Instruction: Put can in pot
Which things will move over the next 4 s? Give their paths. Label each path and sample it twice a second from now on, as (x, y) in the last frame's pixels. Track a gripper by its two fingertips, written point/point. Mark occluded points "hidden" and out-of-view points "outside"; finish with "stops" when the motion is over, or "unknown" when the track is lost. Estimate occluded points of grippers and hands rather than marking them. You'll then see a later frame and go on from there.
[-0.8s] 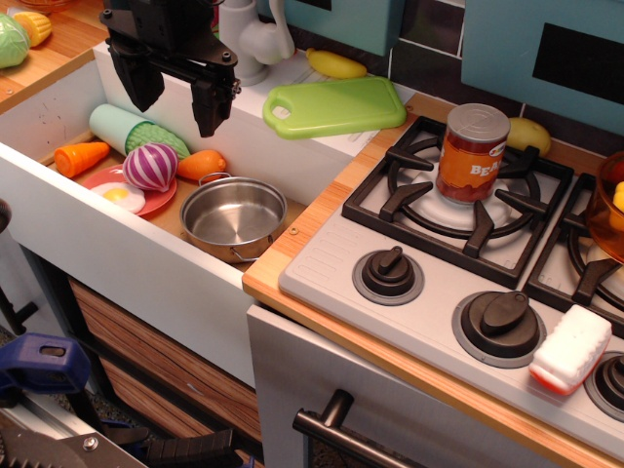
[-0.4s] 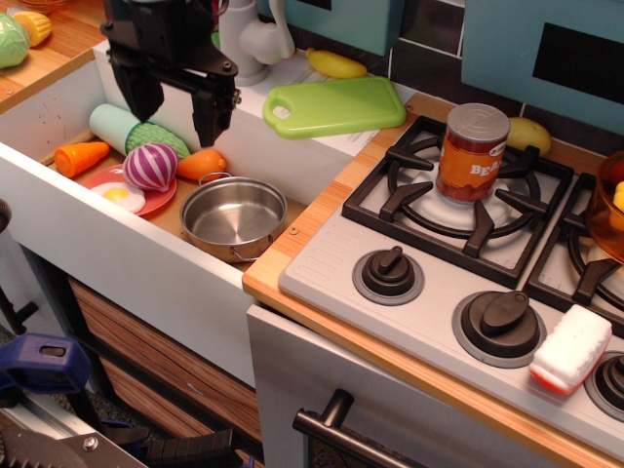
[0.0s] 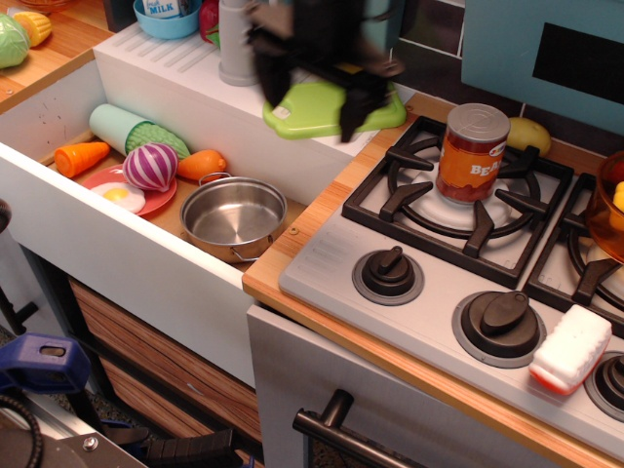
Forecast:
orange can of beans: (472, 153) (472, 153) (472, 153) (468, 153) (465, 154) (407, 123) (309, 70) (249, 105) (240, 175)
black robot gripper: (274, 105)/(346, 140) (383, 78)/(463, 114) (433, 96)/(511, 131) (441, 116)/(516, 148) (430, 134)/(503, 166) (375, 110)/(440, 138) (284, 60)/(331, 78) (223, 95)/(268, 120) (214, 132)/(261, 161)

